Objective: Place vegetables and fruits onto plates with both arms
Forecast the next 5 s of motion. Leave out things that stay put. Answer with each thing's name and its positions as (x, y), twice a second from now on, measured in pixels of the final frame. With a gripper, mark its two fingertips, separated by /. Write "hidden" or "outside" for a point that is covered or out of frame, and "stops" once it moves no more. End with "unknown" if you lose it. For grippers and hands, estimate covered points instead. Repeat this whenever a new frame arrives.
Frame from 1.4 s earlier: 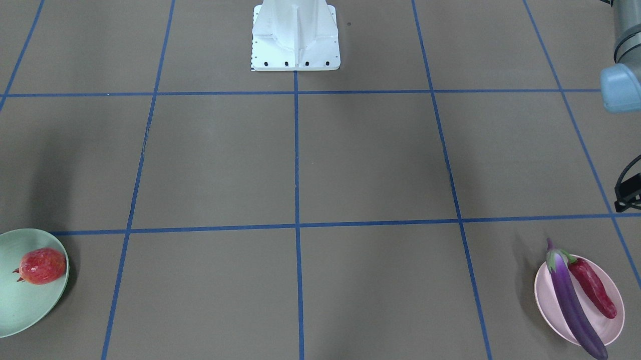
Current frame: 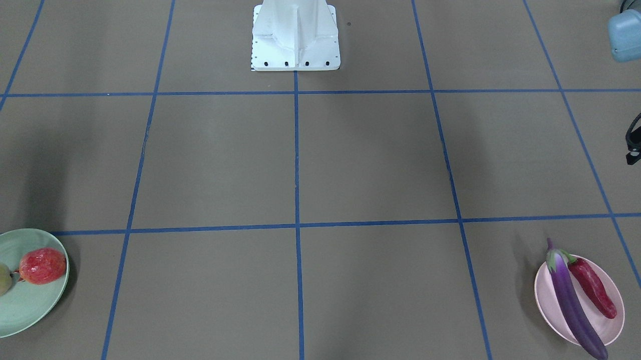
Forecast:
robot's left gripper: outside/(630, 161) outside outside outside outside outside outside stops

